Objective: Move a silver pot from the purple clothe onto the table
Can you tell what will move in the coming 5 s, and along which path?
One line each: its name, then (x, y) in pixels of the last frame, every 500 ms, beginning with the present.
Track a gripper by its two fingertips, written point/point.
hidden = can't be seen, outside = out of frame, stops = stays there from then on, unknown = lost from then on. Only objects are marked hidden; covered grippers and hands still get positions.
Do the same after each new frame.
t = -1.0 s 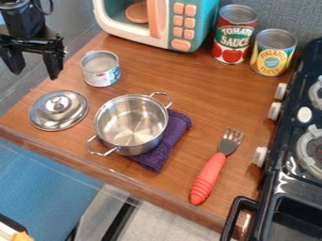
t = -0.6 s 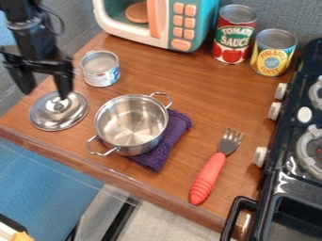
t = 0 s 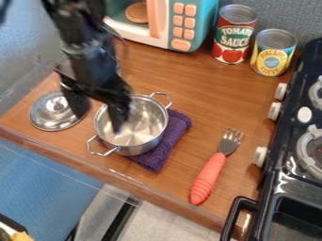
silver pot: (131, 125) (131, 125) (130, 123) (123, 121) (104, 122) (94, 119) (93, 118) (100, 107) (135, 65) (150, 62) (144, 69)
purple cloth: (144, 134) (144, 134) (144, 134) (143, 133) (140, 131) (133, 127) stops
black robot gripper: (80, 117)/(117, 132) (107, 133)/(142, 149) (116, 139)/(144, 152) (124, 138)/(139, 146) (121, 133)/(128, 137) (107, 130)/(121, 138) (105, 129)/(121, 138) (113, 114)/(121, 121) (150, 69)/(157, 75) (164, 64)/(171, 69) (159, 79)/(167, 84)

